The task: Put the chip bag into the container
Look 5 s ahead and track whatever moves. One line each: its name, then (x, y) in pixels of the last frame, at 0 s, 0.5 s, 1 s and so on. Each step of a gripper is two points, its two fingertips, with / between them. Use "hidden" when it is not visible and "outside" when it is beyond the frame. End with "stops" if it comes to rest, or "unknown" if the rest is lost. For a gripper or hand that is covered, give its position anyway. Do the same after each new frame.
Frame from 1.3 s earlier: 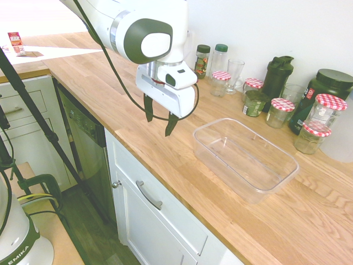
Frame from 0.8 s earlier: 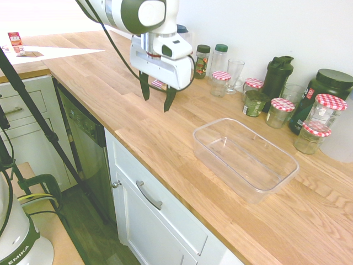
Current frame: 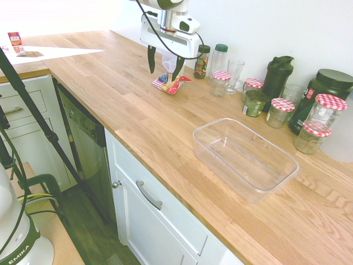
colorful chip bag: (170, 83) (170, 83) (170, 83) (170, 83) (170, 83) (169, 83) (175, 79) (191, 54) (223, 69) (235, 94) (238, 118)
gripper: (174, 80)/(155, 72) (181, 88)/(163, 79) (180, 94)/(164, 83) (177, 97)/(162, 86) (176, 94)/(161, 83) (170, 94)/(166, 91) (170, 89)/(170, 89) (176, 57)/(176, 57) (211, 62)/(211, 62) (231, 113)/(231, 113) (231, 138)/(231, 138)

